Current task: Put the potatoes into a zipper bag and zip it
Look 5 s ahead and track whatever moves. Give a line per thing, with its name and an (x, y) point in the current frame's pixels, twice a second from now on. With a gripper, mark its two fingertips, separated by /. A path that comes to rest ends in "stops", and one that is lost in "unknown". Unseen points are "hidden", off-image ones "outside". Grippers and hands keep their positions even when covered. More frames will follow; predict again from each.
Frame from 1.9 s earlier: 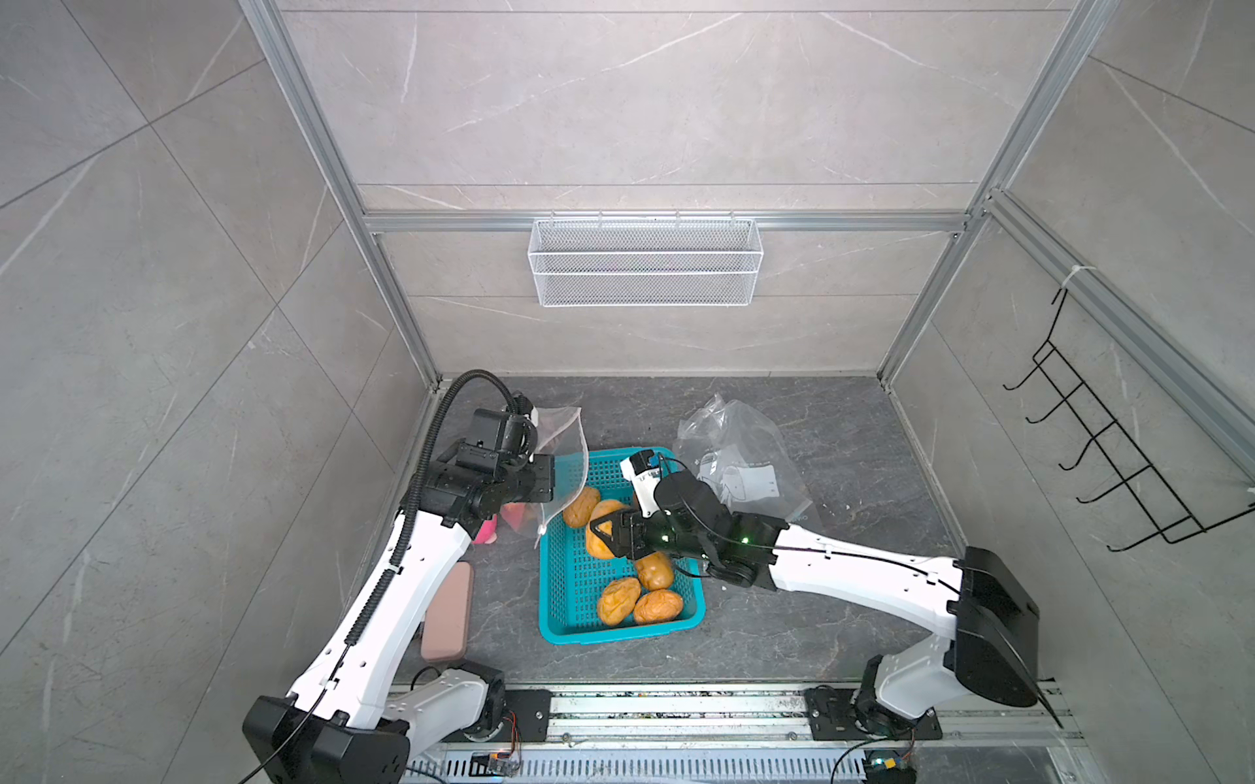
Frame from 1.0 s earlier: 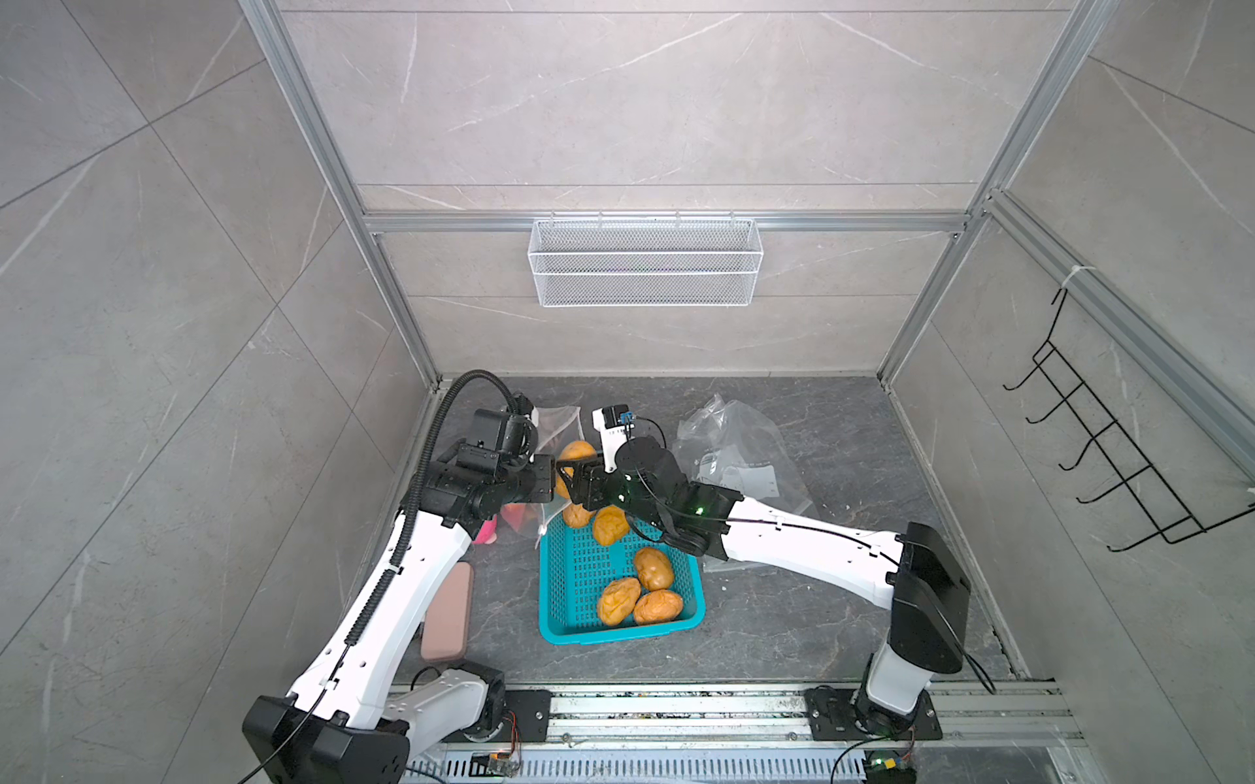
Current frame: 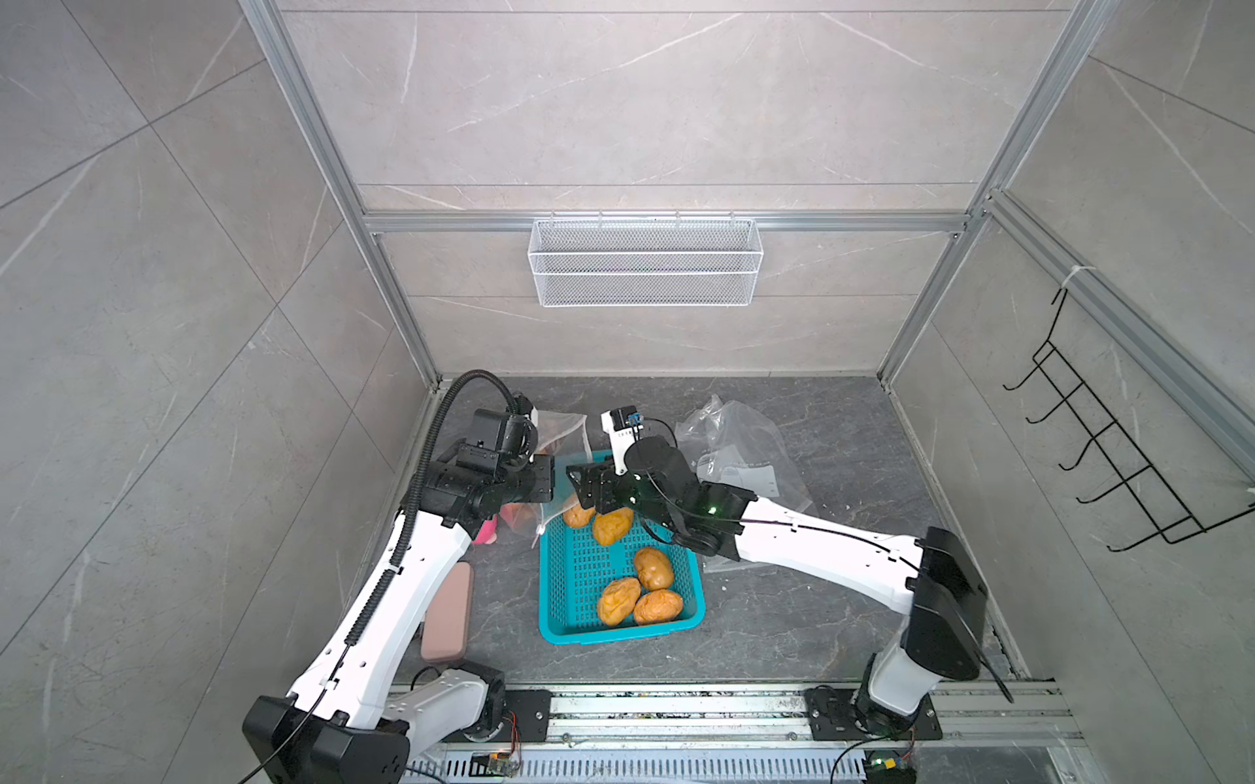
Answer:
orange-brown potato: (518, 506) (514, 498) (529, 472) (593, 515) (645, 549) (645, 555) (643, 555) stops
pink-dotted zipper bag: (541, 476) (537, 468) (531, 419) (585, 470) (625, 508) (622, 518) (622, 519) (625, 513) (639, 500) stops
robot's left gripper: (540, 473)/(541, 473) (522, 460)/(524, 460) (502, 382)/(504, 382) (582, 416)/(584, 416) (589, 497)/(590, 497) (582, 512)/(583, 512) (581, 515)/(583, 515) (534, 489)/(577, 493) (541, 523)/(579, 536) (567, 523)/(583, 532) (575, 525)/(580, 528)
robot's right gripper: (568, 469)/(604, 459) (605, 473)/(639, 459) (644, 481)/(679, 466) (673, 482)/(710, 464) (655, 511)/(684, 472) (637, 482)/(649, 438) (621, 487)/(621, 476) (643, 454)/(644, 453) (666, 436)/(666, 435) stops

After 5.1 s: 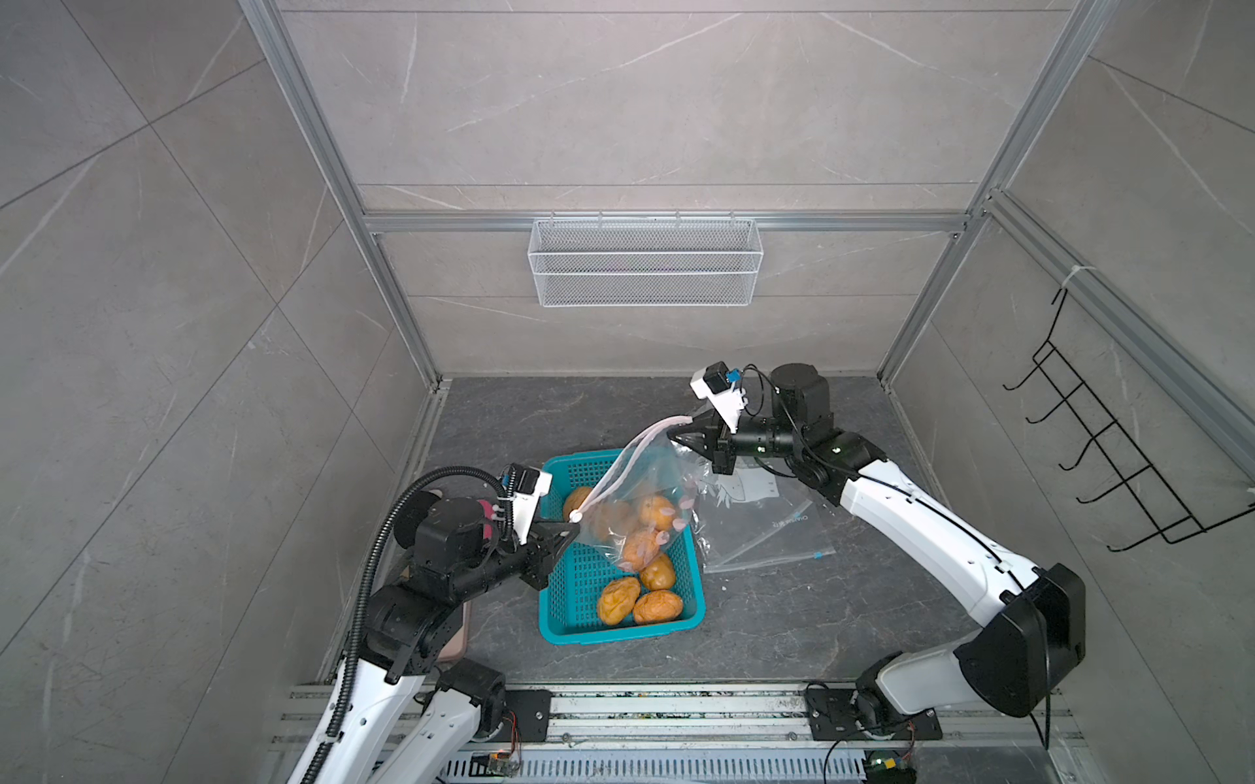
orange-brown potato: (641, 545) (641, 545) (641, 545) (636, 541) (598, 535) (602, 550) (615, 560) stops
pink-dotted zipper bag: (639, 498) (639, 498) (639, 498) (635, 492) (609, 478) (610, 500) (619, 519) stops
robot's left gripper: (575, 526)/(579, 528) (576, 527)/(577, 528) (575, 528)/(578, 529) (572, 527)/(574, 528) (541, 498)/(543, 499) (586, 502)/(587, 503) (602, 524)/(603, 525) (603, 522)/(605, 523) (602, 525)/(603, 526) stops
robot's right gripper: (668, 434)/(669, 433) (669, 433)/(669, 433) (669, 433)/(669, 433) (668, 435)/(669, 432) (672, 445)/(681, 414) (672, 477)/(672, 431) (633, 512)/(621, 470) (608, 518)/(594, 486) (606, 527)/(593, 507) stops

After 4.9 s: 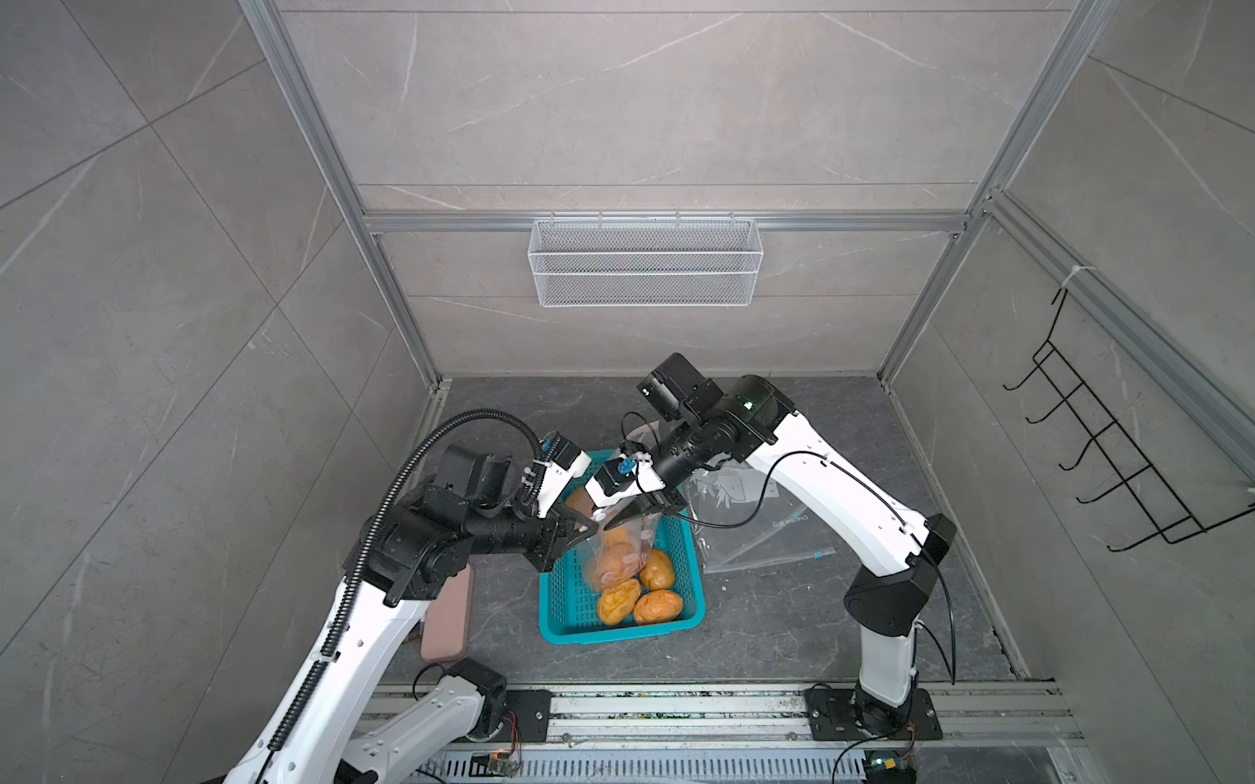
orange-brown potato: (614, 563) (614, 564) (612, 564) (603, 561) (594, 557) (584, 553) (578, 543) (577, 539) (577, 537) (565, 530) (537, 514)
pink-dotted zipper bag: (620, 525) (617, 529) (614, 529) (607, 531) (600, 532) (594, 529) (594, 515) (594, 510) (594, 508) (581, 496) (548, 466)
robot's left gripper: (594, 527)/(595, 528) (593, 531)/(594, 532) (586, 524)/(588, 525) (561, 497)/(563, 499) (544, 490)/(546, 491) (523, 478)/(525, 479) (512, 459)/(514, 460) (511, 455)/(513, 456) (510, 455)/(512, 456) (510, 454)/(512, 454) (493, 413)/(495, 414)
robot's right gripper: (606, 529)/(595, 512) (600, 529)/(594, 518) (591, 517)/(588, 511) (578, 493)/(575, 487) (587, 490)/(585, 484) (601, 482)/(600, 476) (632, 462)/(632, 456) (657, 451)/(656, 445) (670, 443)/(670, 437) (672, 464)/(671, 423) (686, 476)/(693, 423)

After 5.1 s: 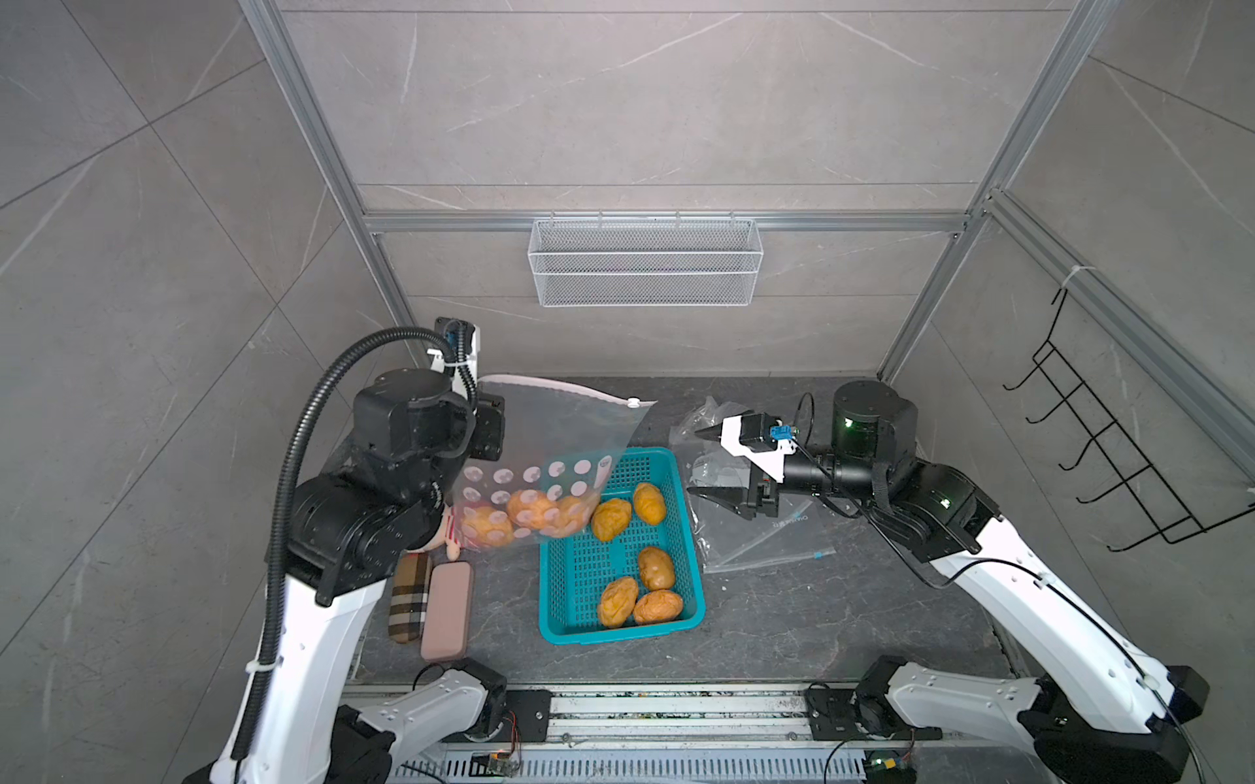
orange-brown potato: (529, 510) hidden hidden hidden hidden (496, 443) stops
pink-dotted zipper bag: (539, 459) (523, 434) (507, 409) (523, 429) (533, 439) stops
robot's left gripper: (479, 388)/(481, 388) (399, 324)/(401, 324) (505, 412)/(507, 412) (556, 439)/(567, 437) (542, 440)/(569, 434) (545, 523)/(570, 521) stops
robot's right gripper: (687, 487)/(694, 436) (678, 511)/(684, 467) (676, 515)/(682, 472) (673, 506)/(688, 466) (694, 461)/(731, 445) (739, 489)/(772, 467) (779, 536)/(784, 499) (775, 574)/(771, 541) (765, 568)/(764, 545) (763, 564)/(761, 545) (758, 551)/(758, 540)

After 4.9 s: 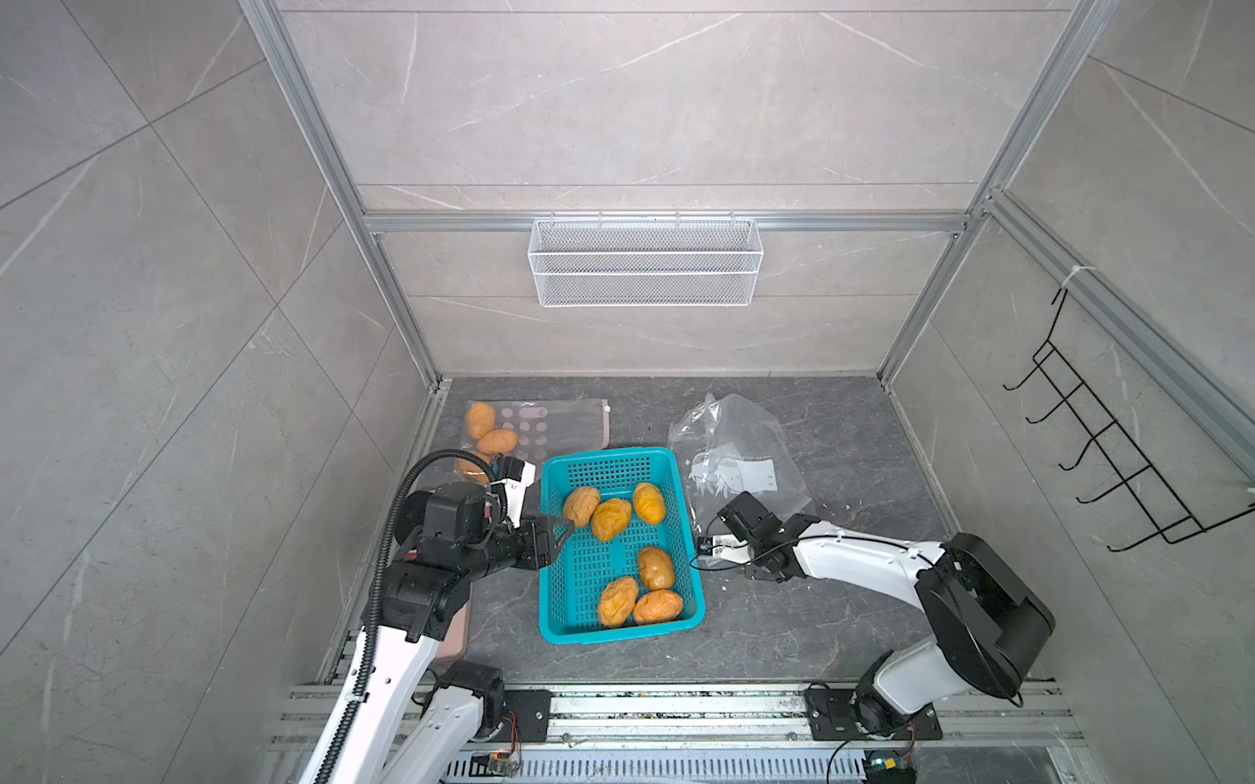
clear zipper bag with white label: (743, 470) (741, 463) (739, 449) (731, 436) (643, 428) (632, 430) (627, 434) (621, 435) (578, 412) (517, 407) (512, 442)
robot's left gripper: (547, 523)/(572, 525) (547, 523)/(572, 526) (547, 524)/(572, 526) (548, 516)/(575, 518) (562, 426)/(591, 430) (581, 435)/(605, 440) (570, 435)/(591, 438) (581, 435)/(589, 436) (543, 418)/(544, 418) (430, 409)/(432, 408) (541, 473)/(543, 473)
robot's right gripper: (758, 552)/(758, 541) (753, 540)/(754, 536) (761, 500)/(761, 500) (720, 432)/(721, 431) (609, 416)/(610, 415) (600, 419)/(601, 419) (599, 421)/(600, 420) (595, 429)/(596, 429) (598, 437)/(621, 424) (636, 436)/(665, 417) (679, 462)/(703, 453)

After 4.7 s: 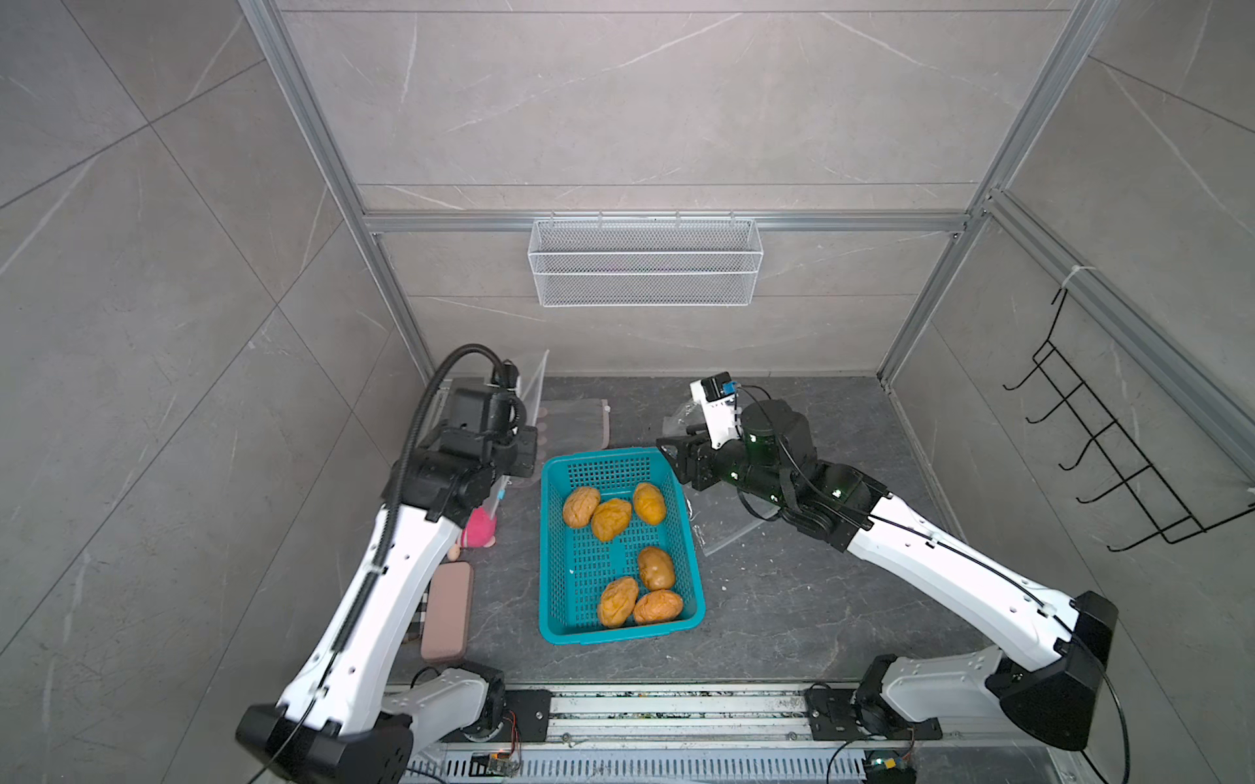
clear zipper bag with white label: (502, 427) (522, 454) (533, 470) (528, 469) (524, 466) (524, 466) (525, 467) stops
yellow-orange potato: (649, 504) (649, 504) (649, 504) (650, 504) (647, 505) (637, 508) (631, 494) (625, 480) (613, 461) (585, 432) (578, 431)
robot's left gripper: (510, 437)/(512, 437) (550, 470)/(552, 471) (553, 471)/(554, 471) (545, 468)/(546, 468) (541, 467)/(542, 467) (542, 467)/(543, 467) (542, 467)/(544, 467) (543, 467)/(545, 467) (550, 469)/(552, 469) (561, 472)/(562, 472) (562, 471)/(563, 471)
robot's right gripper: (658, 442)/(687, 430) (657, 482)/(678, 475) (620, 503)/(646, 498) (627, 493)/(654, 486) (630, 500)/(657, 492) (620, 503)/(647, 496) (616, 506)/(645, 499) (619, 509)/(640, 505) (599, 440)/(617, 437) (575, 420)/(591, 420) (571, 417)/(583, 421)

